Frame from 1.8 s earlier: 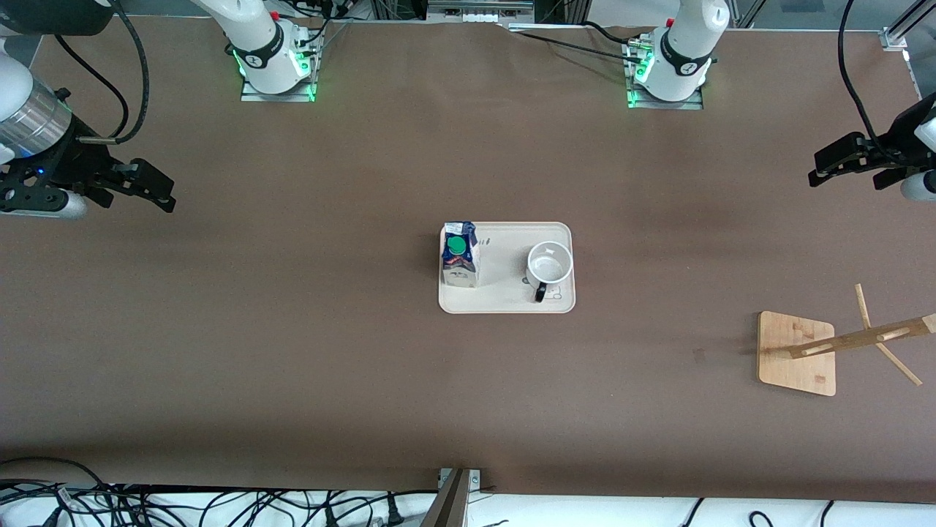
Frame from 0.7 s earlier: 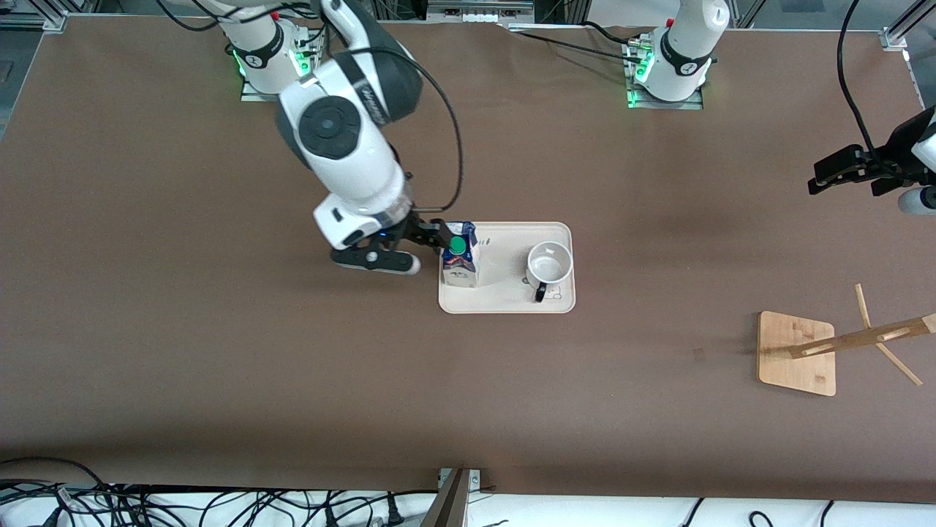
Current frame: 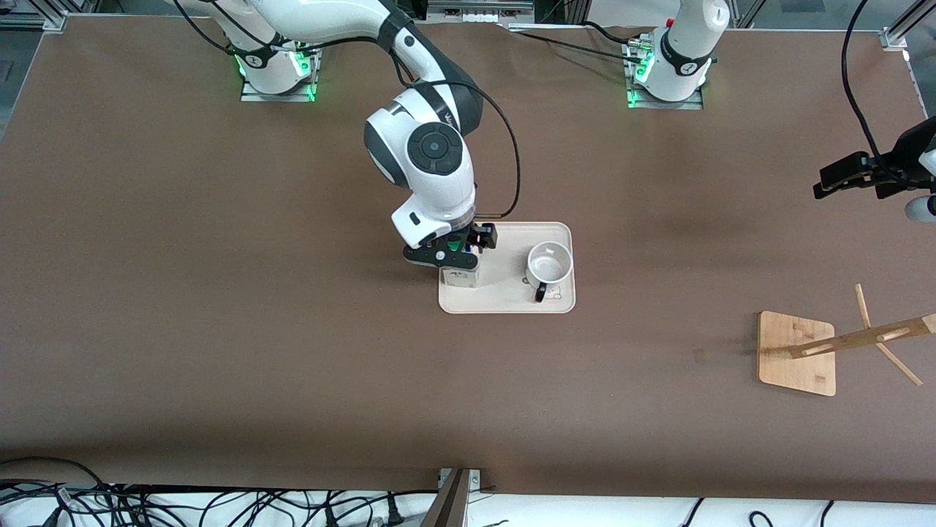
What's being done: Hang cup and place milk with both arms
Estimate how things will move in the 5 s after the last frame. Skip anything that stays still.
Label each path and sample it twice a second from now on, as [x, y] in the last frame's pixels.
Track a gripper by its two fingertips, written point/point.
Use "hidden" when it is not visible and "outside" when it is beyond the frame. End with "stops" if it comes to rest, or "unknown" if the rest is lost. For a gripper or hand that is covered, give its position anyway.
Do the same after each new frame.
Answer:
blue and white milk carton: [459, 255] [458, 259] [395, 265] [349, 258] [302, 252] [282, 248] stops
robot's left gripper: [818, 193]/[876, 193] [819, 193]/[877, 193] [797, 196]/[853, 197] [716, 185]/[766, 195] [599, 221]/[642, 238] [533, 233]/[576, 248] [509, 240]/[549, 253] [520, 246]/[560, 258] [505, 246]/[543, 257] [510, 249]/[540, 258] [524, 257]/[526, 258]
robot's right gripper: [436, 241]/[479, 248] [443, 252]/[462, 256] [384, 254]/[399, 256] [271, 259]/[288, 257] [264, 252]/[281, 250] [253, 257]/[290, 251] [208, 248]/[257, 243] [139, 195]/[194, 191] [106, 184]/[163, 179] [103, 186]/[161, 180] [93, 186]/[153, 181]

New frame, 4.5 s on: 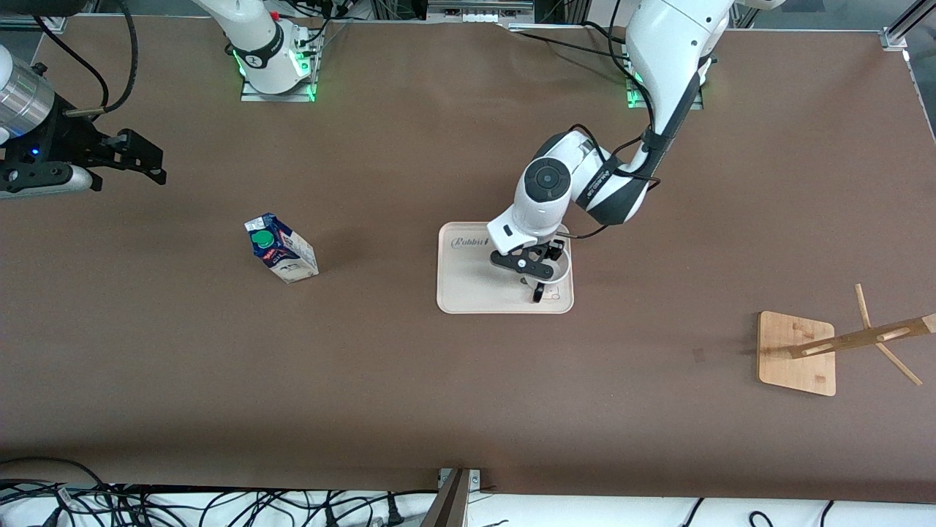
white smiley mug: [548, 266] [547, 261] [618, 281] [688, 302] [759, 322] [805, 315] [846, 312] [859, 335] [872, 359] [857, 336] [859, 343]
robot's left gripper: [510, 249]/[540, 258] [524, 257]/[526, 258] [522, 265]/[525, 265] [625, 274]/[628, 275] [733, 304]/[737, 305] [819, 304]/[822, 304] [819, 308]/[821, 307] [843, 307]/[846, 307] [826, 283]/[858, 286] [821, 224]/[881, 234] [819, 182]/[882, 189]
robot's right gripper: [103, 186]/[161, 180] [93, 186]/[153, 181] [86, 192]/[147, 188] stops

